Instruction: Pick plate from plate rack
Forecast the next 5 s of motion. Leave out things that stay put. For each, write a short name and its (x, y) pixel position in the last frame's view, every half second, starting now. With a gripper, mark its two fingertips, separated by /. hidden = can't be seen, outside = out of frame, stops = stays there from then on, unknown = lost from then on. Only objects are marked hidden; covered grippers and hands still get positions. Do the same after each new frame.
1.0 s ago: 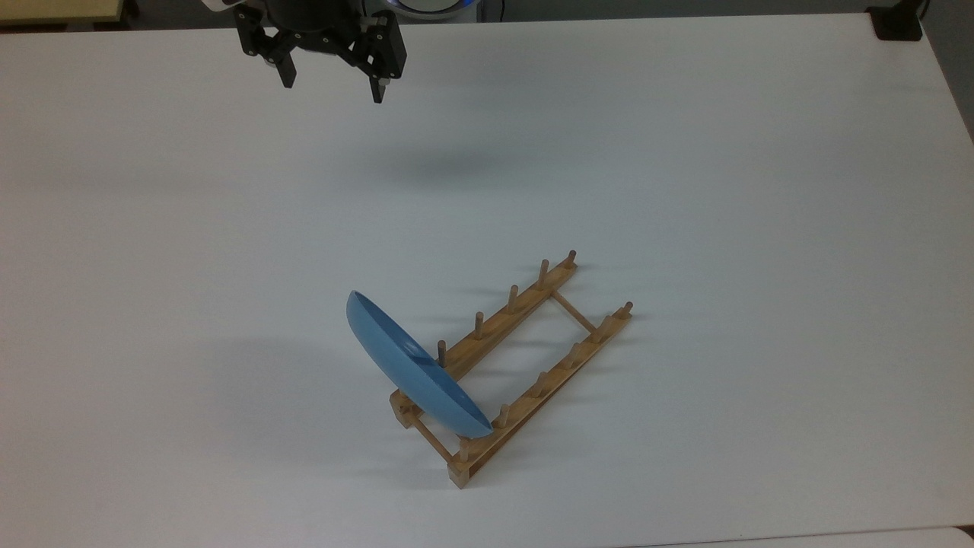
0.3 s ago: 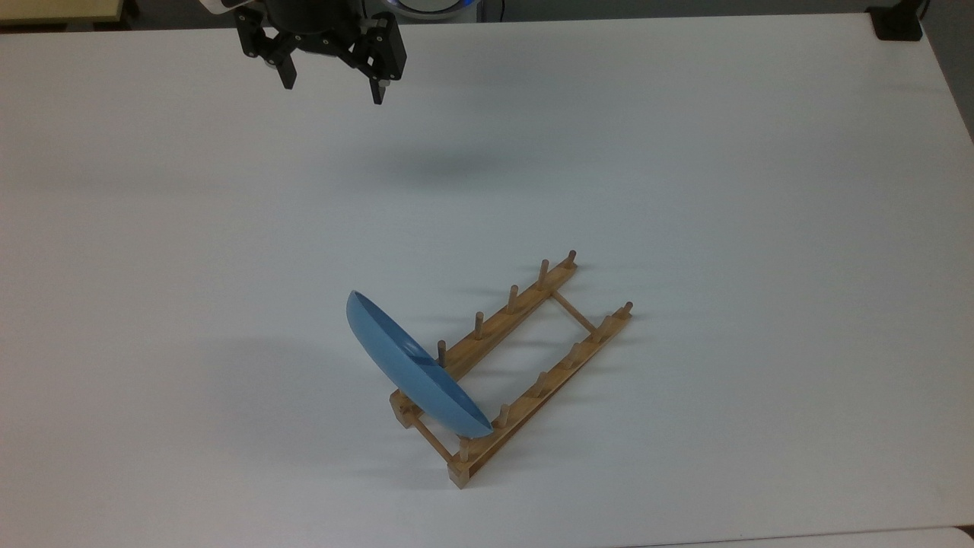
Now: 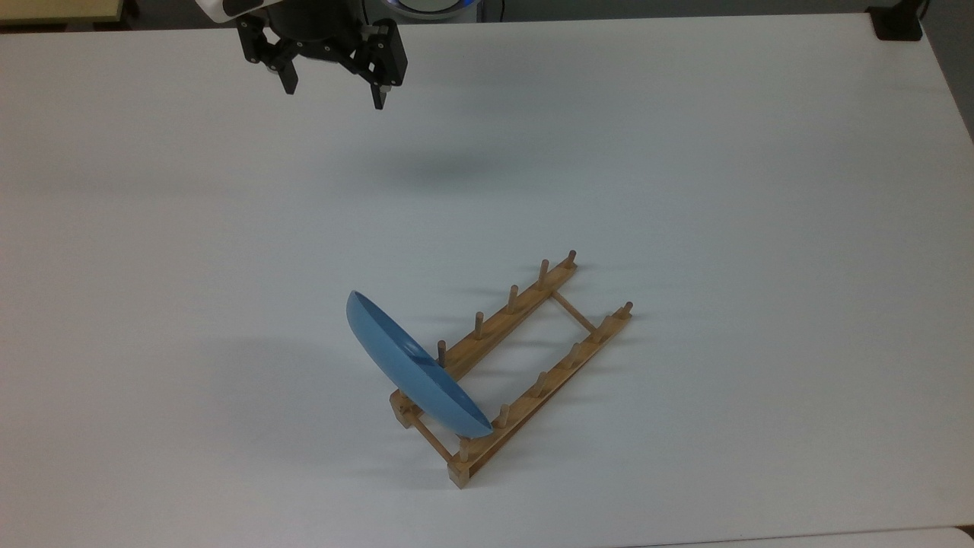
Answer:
blue plate: (417, 367) (417, 367) (417, 367) (417, 367) (417, 367) (417, 367) (417, 367) (421, 377) (423, 382) (414, 378) (383, 335)
gripper: (296, 89)/(377, 102) (296, 95)/(377, 109) (277, 137)/(366, 150) (280, 214)/(378, 227) (315, 274)/(396, 286) (329, 304)/(396, 318) (338, 319)/(394, 331) (349, 327)/(367, 331) (352, 329)/(358, 330) (340, 321)/(347, 323) (294, 257)/(301, 260)

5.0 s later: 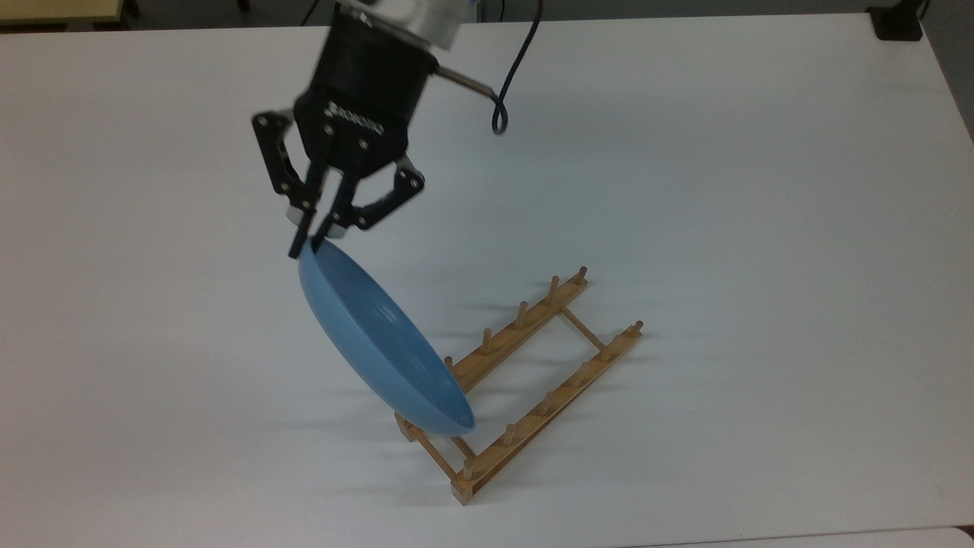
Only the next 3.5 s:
blue plate: (383, 336) (355, 257) (369, 176) (373, 194) (369, 231) (365, 235) (355, 242) (355, 242)
gripper: (295, 259)/(303, 261) (246, 190)/(252, 192) (287, 137)/(293, 137) (293, 184)/(298, 184) (297, 229)/(302, 228) (291, 235)/(299, 234) (251, 235)/(301, 230) (250, 189)/(324, 191)

